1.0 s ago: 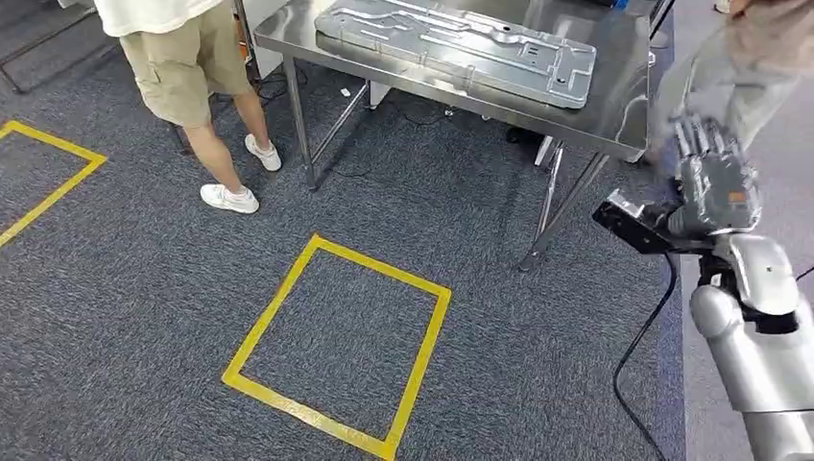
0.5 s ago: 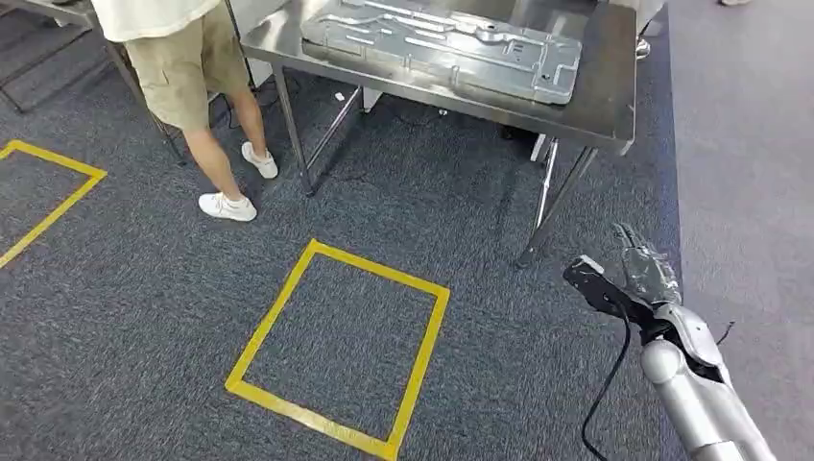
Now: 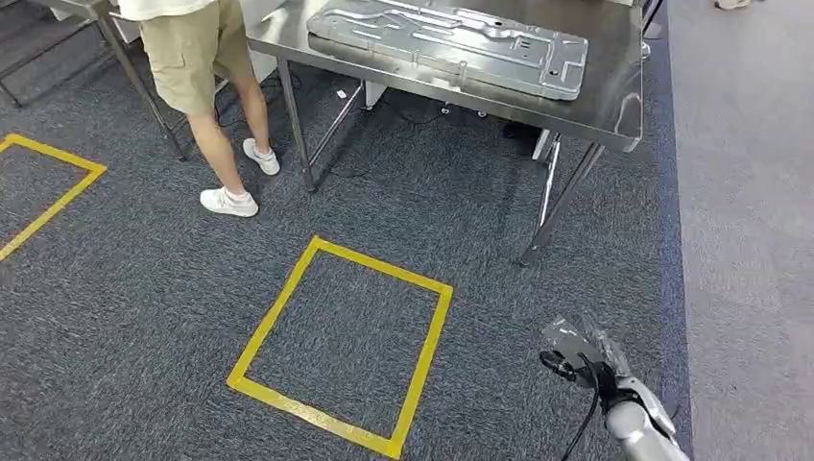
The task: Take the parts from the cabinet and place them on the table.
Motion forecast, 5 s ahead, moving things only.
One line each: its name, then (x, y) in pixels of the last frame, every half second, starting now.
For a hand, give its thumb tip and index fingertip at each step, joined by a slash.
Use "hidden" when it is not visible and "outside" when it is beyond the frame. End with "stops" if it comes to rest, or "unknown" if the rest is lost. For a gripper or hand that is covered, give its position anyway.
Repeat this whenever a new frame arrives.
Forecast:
right robot hand: (544, 358)/(557, 322) (544, 433)/(555, 406) outside outside outside (521, 459)/(530, 444) (520, 452)/(529, 427) outside (525, 451)/(529, 423) (523, 456)/(530, 437) (520, 459)/(530, 451)

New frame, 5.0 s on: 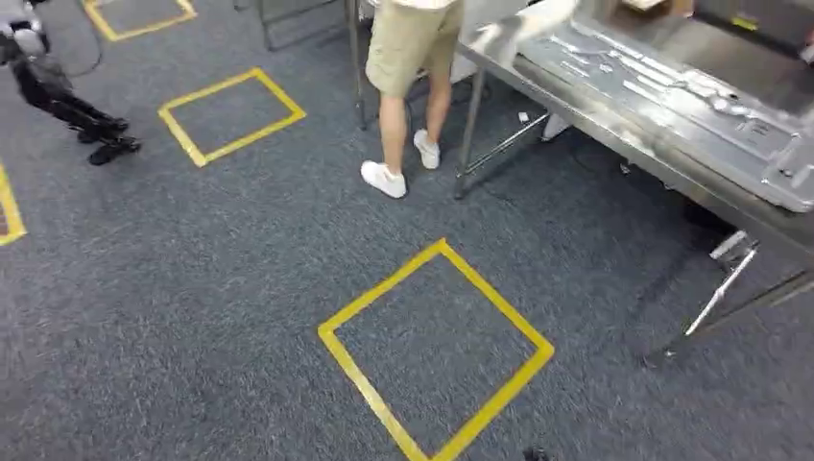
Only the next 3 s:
right robot hand: (520, 459)/(530, 451) outside (516, 459)/(525, 436) outside (519, 447)/(528, 424) (515, 444)/(528, 420) (511, 442)/(528, 416)

